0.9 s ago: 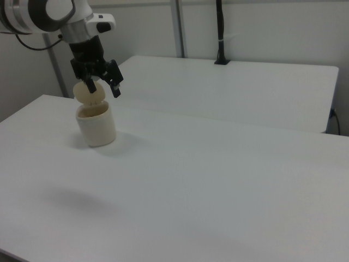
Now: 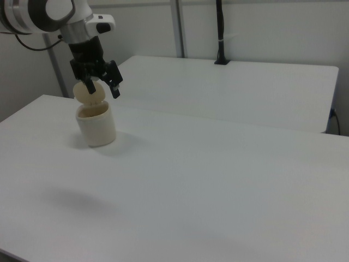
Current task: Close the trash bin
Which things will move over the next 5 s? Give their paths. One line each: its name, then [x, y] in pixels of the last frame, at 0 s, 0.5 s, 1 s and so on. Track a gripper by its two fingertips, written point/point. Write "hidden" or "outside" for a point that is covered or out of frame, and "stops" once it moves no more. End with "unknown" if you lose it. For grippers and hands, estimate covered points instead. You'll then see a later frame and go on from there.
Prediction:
gripper: [117, 96]/[95, 93] [116, 97]/[94, 93] [109, 99]/[90, 93] [105, 95]/[91, 86] [99, 88]/[91, 80] [97, 82]/[97, 81] [101, 76]/[100, 75] [86, 74]/[86, 73] [87, 74]/[87, 74] [87, 81]/[87, 81] [88, 82]/[88, 82]

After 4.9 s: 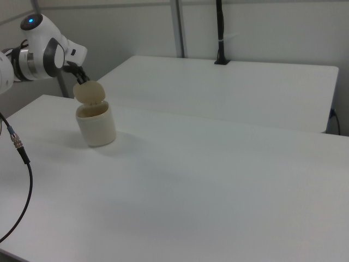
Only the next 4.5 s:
cream trash bin lid: [89, 92] [90, 98] [91, 104] [92, 107] stops
gripper: [88, 81]/[88, 81] [90, 87]/[90, 87] [99, 99]/[99, 98] [98, 108]/[98, 108] [95, 112]/[95, 112] [94, 112]/[94, 112] [94, 111]/[94, 110] [90, 100]/[84, 91] [95, 98]/[79, 89] [110, 96]/[89, 89]

